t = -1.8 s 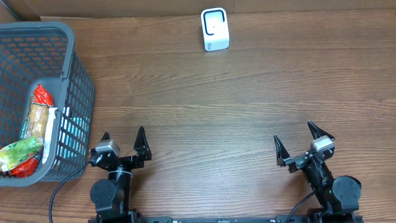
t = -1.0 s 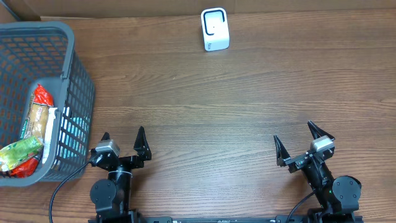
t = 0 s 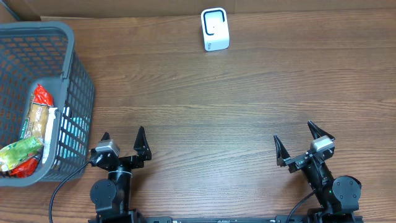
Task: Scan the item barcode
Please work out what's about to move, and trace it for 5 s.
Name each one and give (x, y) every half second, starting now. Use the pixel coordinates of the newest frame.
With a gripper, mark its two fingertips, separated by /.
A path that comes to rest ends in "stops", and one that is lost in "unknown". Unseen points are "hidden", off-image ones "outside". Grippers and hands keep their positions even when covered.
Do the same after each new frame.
robot's left gripper: (111, 134)/(140, 129) (111, 134)/(140, 129) (111, 134)/(140, 129) (111, 134)/(140, 129) (111, 134)/(140, 129) (111, 134)/(140, 129) (111, 134)/(140, 129) (115, 130)/(147, 130) (107, 126)/(143, 128) (100, 119)/(138, 121) (97, 114)/(136, 115)
robot's right gripper: (276, 137)/(308, 123) (276, 137)/(308, 123) (276, 137)/(308, 123) (276, 137)/(308, 123) (276, 137)/(308, 123) (276, 137)/(308, 123) (276, 137)/(308, 123) (276, 138)/(307, 125) (285, 142)/(320, 127) (289, 138)/(325, 122) (288, 131)/(323, 116)

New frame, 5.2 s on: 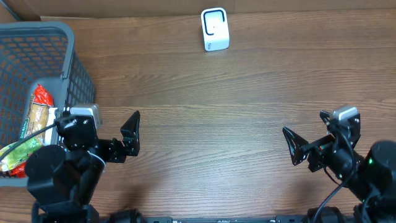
green snack packet: (20, 153) (20, 153) (20, 153) (20, 153) (20, 153) (20, 153) (20, 152) (22, 149) hidden (6, 82) (80, 62)
robot's left gripper: (96, 112)/(136, 113) (98, 102)/(137, 103) (104, 97)/(139, 94) (8, 129)/(40, 94) outside/(6, 127) (5, 155)/(15, 121) (18, 166)/(25, 135) (23, 167)/(31, 142) (32, 149)/(32, 149) (16, 112)/(16, 112) (76, 63)/(76, 62)
robot's right gripper: (286, 130)/(320, 114) (284, 117)/(317, 105) (272, 116)/(299, 107) (272, 117)/(299, 109) (273, 122)/(301, 115) (273, 123)/(301, 115) (273, 125)/(301, 120) stops

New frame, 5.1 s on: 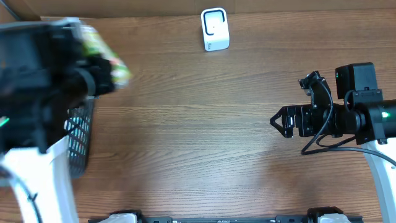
green snack packet: (104, 56) (170, 100) (184, 110) stops
white tube with gold cap: hidden (49, 136) (49, 136) (49, 136) (49, 136) (49, 136) (49, 136) (49, 136) hidden (31, 113) (39, 71)
robot's left gripper: (110, 68)/(110, 67) (182, 108)/(182, 108) (171, 108)/(182, 110) (48, 71)/(79, 55) (22, 141)/(38, 112) (18, 132)/(33, 105) (47, 140)/(68, 124) (38, 145)/(63, 130) (57, 142)/(60, 141) (49, 130)/(50, 129) (18, 53)/(18, 53)

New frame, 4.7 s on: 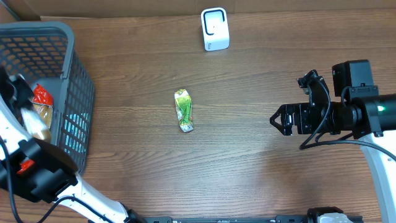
white tube with gold cap: (31, 113) (45, 43) (147, 59) (217, 107) (212, 112) (207, 118) stops
robot's left gripper: (27, 104)/(27, 103) (43, 36)/(43, 36) (153, 63)/(153, 63) (216, 102)/(216, 102) (204, 117)/(214, 116) (184, 74)/(199, 70) (15, 97)/(48, 63) (16, 144)/(34, 114) (52, 143)/(69, 124) (65, 138)/(81, 123) (77, 128)/(78, 128)

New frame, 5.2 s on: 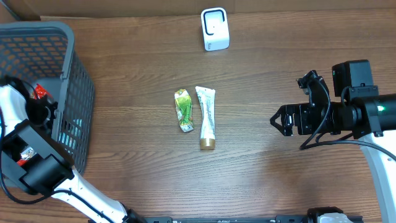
teal wipes packet: (67, 133) (74, 96) (85, 72) (114, 97) (144, 123) (150, 128) stops
spaghetti pack with red ends: (34, 131) (34, 131) (34, 131) (34, 131) (34, 131) (34, 131) (34, 131) (34, 131) (34, 131) (36, 130) (39, 110)
robot's left gripper: (69, 130)/(70, 130) (15, 74)/(15, 74) (112, 63)/(112, 63) (151, 103)/(151, 102) (147, 100)/(174, 85) (2, 81)/(45, 53) outside/(9, 90) (18, 125)/(50, 110) (22, 132)/(53, 120) (37, 131)/(38, 130) (42, 109)/(44, 109)

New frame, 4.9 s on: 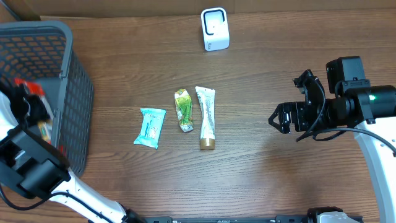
spaghetti pack with red ends: (42, 120) (42, 68) (111, 74) (200, 108) (230, 120) (230, 120) (230, 120) (230, 120) (231, 120) (261, 118) (260, 121)
robot's left gripper: (44, 118)/(45, 117) (18, 47)/(19, 46) (132, 59)/(134, 59) (225, 100)/(226, 99) (224, 115)/(242, 109) (185, 49)/(222, 48) (100, 82)/(144, 81) (113, 77)/(152, 78) (122, 77)/(158, 78) stops
robot's right gripper: (271, 123)/(299, 120) (271, 124)/(299, 121) (271, 123)/(299, 120) (286, 113)/(314, 118) (287, 112)/(315, 118) (283, 109)/(309, 115) (247, 110)/(266, 111) (225, 129)/(245, 128) (231, 135)/(234, 135) (262, 135)/(265, 135) (248, 138)/(266, 134)

